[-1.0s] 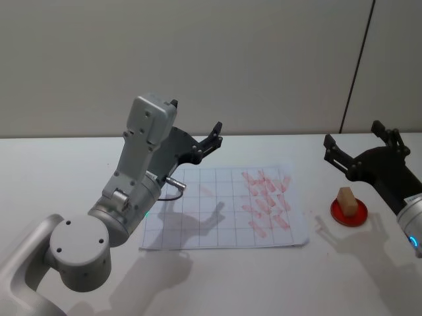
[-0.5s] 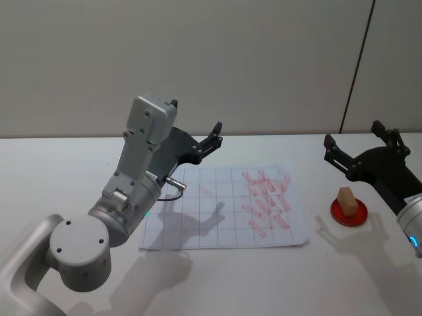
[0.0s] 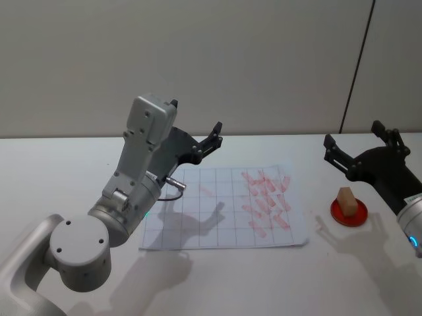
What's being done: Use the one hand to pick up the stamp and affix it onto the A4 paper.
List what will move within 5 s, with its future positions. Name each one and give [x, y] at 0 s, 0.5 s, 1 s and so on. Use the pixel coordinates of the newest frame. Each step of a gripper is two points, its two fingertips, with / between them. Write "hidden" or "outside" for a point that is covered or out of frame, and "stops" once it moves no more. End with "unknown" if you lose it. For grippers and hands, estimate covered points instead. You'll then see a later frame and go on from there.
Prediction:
wooden stamp: [347, 201] [347, 201] [347, 201] [347, 201] [347, 201] [347, 201] [348, 201] [351, 203] [350, 203] [345, 188] [332, 163]
round red ink pad: [349, 212] [349, 212] [349, 212] [349, 212] [349, 212] [349, 212] [349, 212] [351, 210] [350, 210] [346, 206] [341, 203]
robot's right gripper: [327, 141]/[372, 128] [327, 144]/[372, 133] [329, 159]/[374, 151] [325, 175]/[368, 169] [325, 189]/[366, 183] [330, 198]/[363, 194] [342, 199]/[356, 197] [346, 202]/[356, 200] [344, 204]/[354, 204] [340, 192]/[349, 191] [330, 156]/[340, 154]

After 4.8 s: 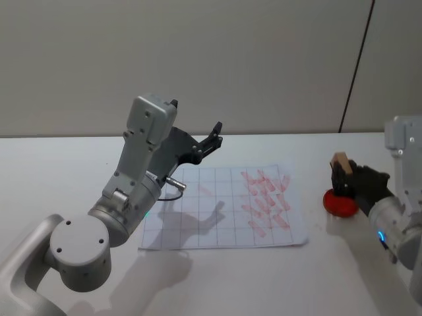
wooden stamp: [341, 168] [318, 156] [292, 179] [280, 188] [275, 191] [271, 194] [274, 192] [276, 165] [293, 155] [314, 167] [334, 183]
robot's right gripper: [337, 168]/[346, 167] [314, 155]/[324, 154] [288, 179]/[297, 176] [276, 189]/[285, 186] [266, 193]/[275, 191] [267, 200]/[275, 198] [268, 201]/[277, 199] [269, 169]/[278, 167] [284, 156]/[293, 154] [314, 172]/[324, 170] [332, 188]/[341, 187]

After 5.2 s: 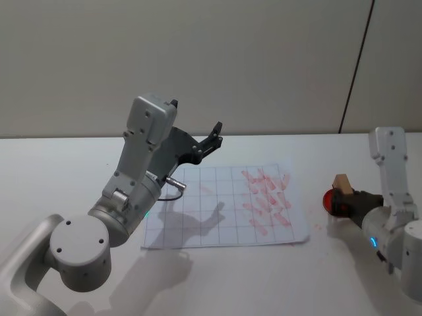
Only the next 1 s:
wooden stamp: [342, 189] [344, 197] [344, 199]
robot's right gripper: [335, 193]/[345, 192] [334, 195]/[355, 194] [328, 177]/[367, 173]

